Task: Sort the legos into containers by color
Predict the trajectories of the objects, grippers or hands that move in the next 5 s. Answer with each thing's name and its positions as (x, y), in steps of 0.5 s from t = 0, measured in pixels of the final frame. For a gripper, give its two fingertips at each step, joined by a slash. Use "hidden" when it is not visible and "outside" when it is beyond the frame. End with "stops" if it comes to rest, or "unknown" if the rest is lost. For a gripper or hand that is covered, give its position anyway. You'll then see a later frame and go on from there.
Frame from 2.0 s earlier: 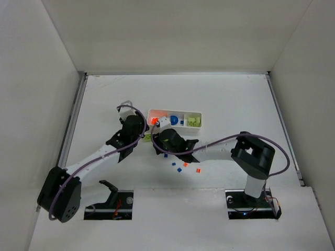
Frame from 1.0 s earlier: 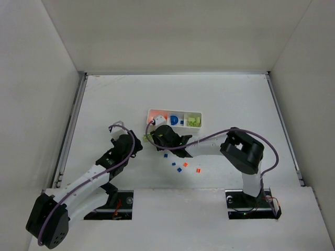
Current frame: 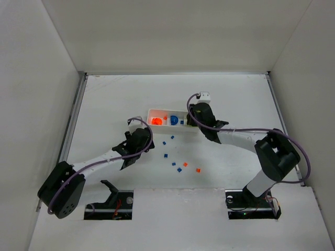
robot's left gripper: (140, 142)/(151, 140) (141, 140)/(152, 138) (144, 138)/(154, 137) (150, 133)/(159, 133) (178, 118)/(186, 119) (191, 116)/(199, 117) (190, 116)/(200, 117) (173, 126)/(180, 127) (167, 147)/(173, 149) (156, 145)/(163, 146) (153, 144)/(160, 144)
robot's right gripper: (188, 116)/(193, 116) (191, 118)/(201, 118) (190, 118)/(200, 118) (195, 119)/(205, 119) (215, 120)/(217, 120) (220, 118)/(224, 119) (219, 117)/(225, 120) (208, 130)/(210, 130) (196, 162)/(203, 162) (196, 168)/(202, 168) (196, 169)/(198, 169)

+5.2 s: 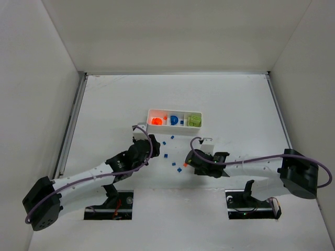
robot's left gripper: (151, 143)/(159, 143) (144, 141)/(152, 140) (145, 147)/(152, 146) (164, 155)/(171, 157) (179, 159)/(185, 163) (183, 160)/(189, 164) (185, 161)/(191, 164) (186, 162)/(191, 165) (184, 162)/(187, 164) (169, 128)/(172, 129) (160, 118)/(164, 118)
robot's right gripper: (197, 169)/(198, 169) (171, 130)/(173, 130) (158, 116)/(161, 116) (169, 110)/(172, 110) (195, 126)/(199, 127) (202, 127)/(206, 128) (202, 127)/(207, 128) (202, 128)/(207, 128) (204, 128)/(208, 129) (203, 130)/(207, 131) (181, 161)/(188, 158)

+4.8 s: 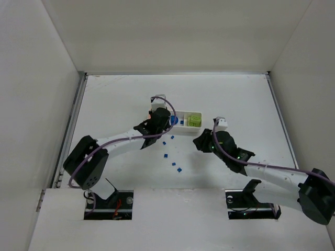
small blue lego: (180, 169) (180, 169) hidden hidden hidden hidden (173, 123) (173, 123) hidden hidden (173, 123)
small blue lego: (166, 156) (166, 156) (166, 156) (166, 156) hidden hidden hidden hidden hidden (182, 124) (182, 124)
robot's left gripper: (164, 118)/(167, 118) (156, 117)/(164, 116) (154, 128)/(162, 127) (151, 146)/(160, 146) (158, 153)/(167, 154) (160, 153)/(168, 154) (161, 155)/(169, 155) (165, 154)/(168, 155) (171, 124)/(174, 124) (172, 120)/(178, 120) (161, 123)/(168, 122)
robot's right gripper: (194, 140)/(197, 140) (178, 167)/(186, 164) (175, 171)/(181, 167) (178, 168)/(179, 167) (185, 136)/(186, 136) (175, 117)/(180, 117) (177, 123)/(184, 122) (181, 137)/(188, 136) (184, 154)/(190, 154) (179, 165)/(185, 163) (170, 164)/(177, 162)

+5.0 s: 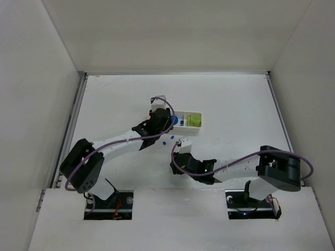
small blue lego: (164, 143) (164, 143) (164, 143) hidden hidden hidden hidden hidden hidden (175, 121) (175, 121)
robot's left gripper: (164, 121)/(171, 120) (151, 137)/(157, 136) (154, 146)/(161, 145) (160, 144)/(167, 143) (163, 143)/(168, 143) (164, 141)/(168, 141) (168, 140)/(170, 140) (173, 120)/(176, 119) (162, 118)/(169, 116) (137, 129)/(143, 125) (137, 133)/(143, 130)
robot's right gripper: (171, 164)/(177, 162) (171, 163)/(174, 163) (175, 142)/(177, 142) (177, 119)/(180, 118) (173, 118)/(180, 117) (179, 124)/(187, 124) (188, 128)/(195, 128) (187, 142)/(192, 141) (179, 145)/(186, 145) (170, 140)/(176, 140) (168, 137)/(174, 137)

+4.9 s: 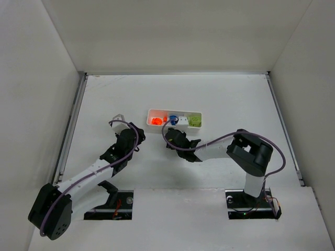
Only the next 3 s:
robot's left gripper: (136, 133)/(142, 130) (137, 133)/(143, 130) (135, 132)/(141, 129) (126, 136)/(133, 132) (123, 140)/(132, 134) (120, 143)/(135, 134) (119, 146)/(134, 136)
robot's right gripper: (168, 139)/(174, 138) (170, 136)/(174, 136) (173, 138)/(174, 138) (176, 122)/(177, 122) (174, 117)/(179, 117) (205, 116)/(219, 120) (235, 122)/(245, 133)

